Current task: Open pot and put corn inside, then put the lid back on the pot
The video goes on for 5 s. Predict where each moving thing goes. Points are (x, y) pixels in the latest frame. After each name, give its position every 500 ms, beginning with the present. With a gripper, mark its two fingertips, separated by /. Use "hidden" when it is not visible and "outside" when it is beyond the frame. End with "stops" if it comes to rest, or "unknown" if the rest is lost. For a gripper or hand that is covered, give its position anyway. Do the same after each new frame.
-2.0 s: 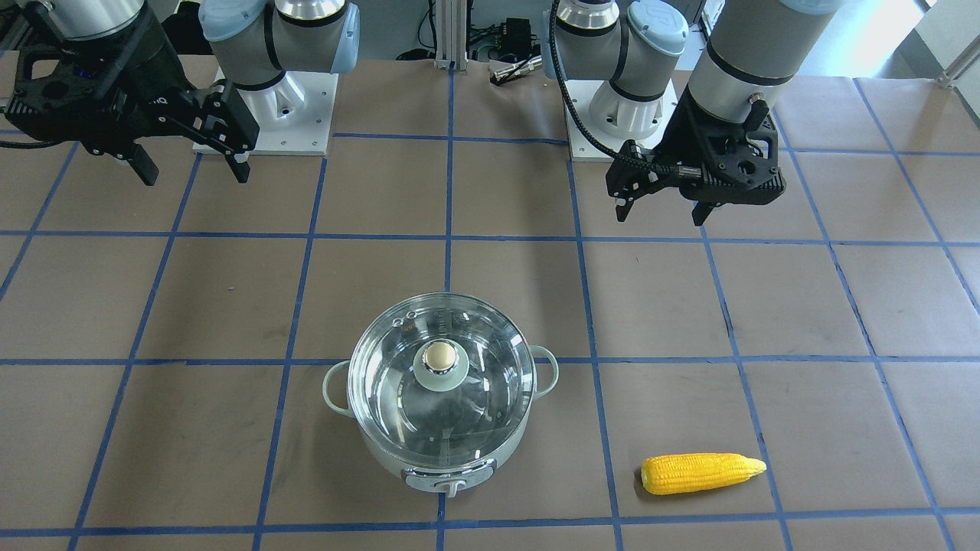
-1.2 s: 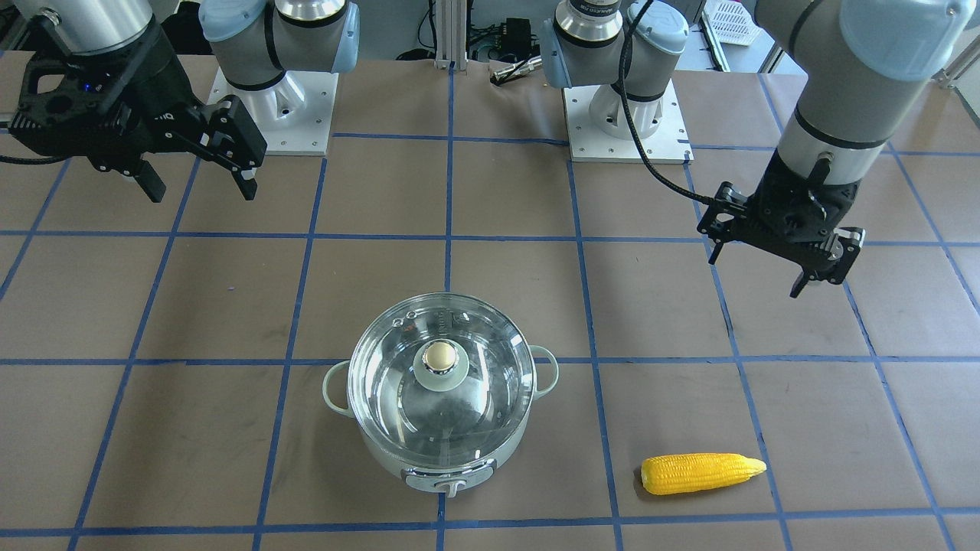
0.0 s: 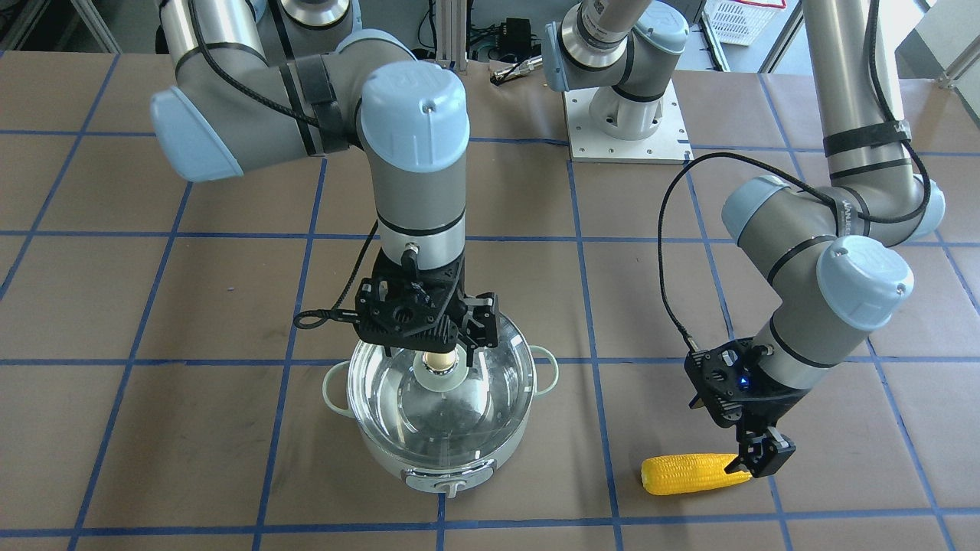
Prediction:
glass pot lid: (441, 378) (441, 378) (439, 372) (432, 352) (426, 332) (410, 298) (348, 255) (248, 249) (209, 246) stops
yellow corn cob: (701, 473) (701, 473) (706, 471) (723, 463) (740, 455) (754, 439) (681, 401) (568, 369) (500, 361) (461, 369) (446, 381)
robot's left gripper: (730, 467)/(696, 408) (724, 484)/(696, 425) (719, 496)/(693, 438) (711, 496)/(687, 441) (714, 482)/(702, 454) (763, 457)/(747, 428) (690, 419)/(675, 395) (563, 385)/(551, 363) (491, 370)/(482, 348) (456, 390)/(450, 368) (448, 393)/(442, 372)
robot's right gripper: (465, 362)/(392, 351) (472, 380)/(402, 371) (467, 379)/(405, 372) (454, 380)/(419, 376) (452, 369)/(416, 365) (426, 282)/(386, 279) (364, 243)/(321, 241) (233, 240)/(187, 240) (216, 235)/(169, 236) stops

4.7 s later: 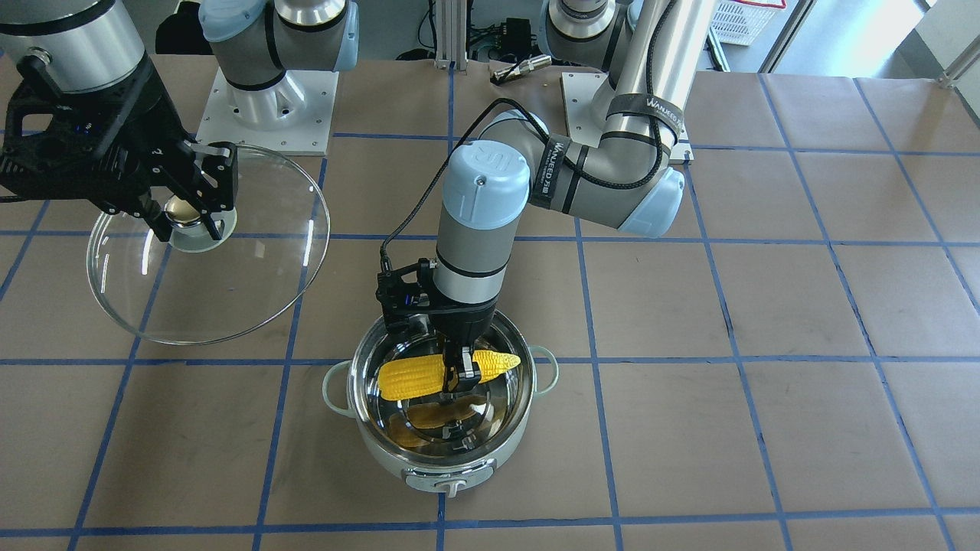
glass pot lid: (208, 245) (210, 244) (212, 242) (252, 266) (325, 310) (372, 334) (413, 352) (448, 369) (442, 371) stops
yellow corn cob: (447, 372) (446, 386) (445, 399) stops
robot's left gripper: (450, 391)/(444, 370) (450, 397)/(440, 366) (465, 380)/(446, 330) (579, 341)/(538, 290) (696, 331)/(624, 295) (706, 275)/(634, 265) (716, 231)/(645, 233) stops
robot's right gripper: (217, 234)/(170, 235) (218, 232)/(172, 233) (219, 232)/(172, 233) (232, 237)/(186, 238) (327, 298)/(283, 297) (433, 341)/(394, 339) (467, 354)/(431, 353) (467, 364)/(432, 365) (453, 370)/(417, 370) stops

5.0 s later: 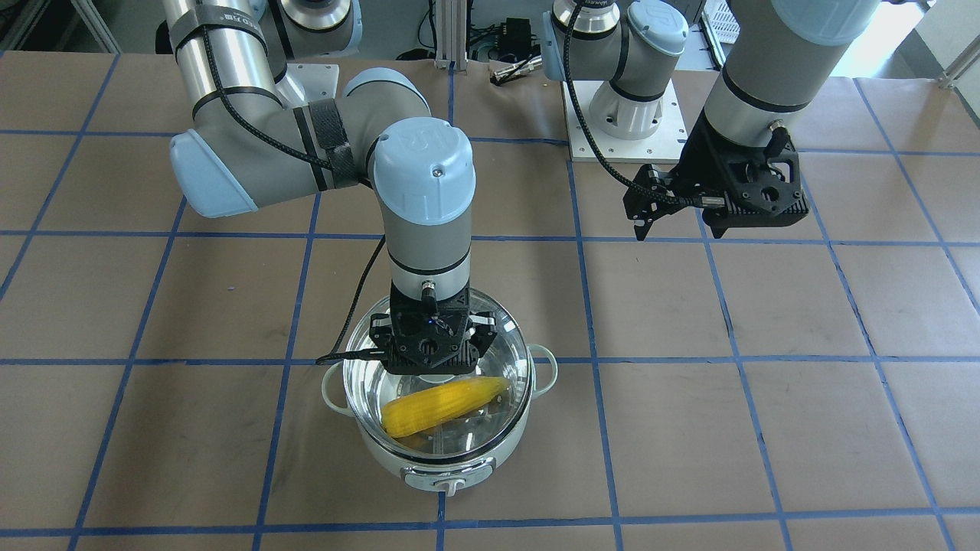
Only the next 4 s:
robot's right gripper: (452, 372)/(417, 372) (454, 376)/(419, 376) (455, 378)/(420, 379) (454, 377)/(419, 377) (470, 371)/(402, 372) (457, 364)/(385, 365) (367, 289)/(287, 292) (281, 213)/(196, 218) (259, 195)/(174, 201)

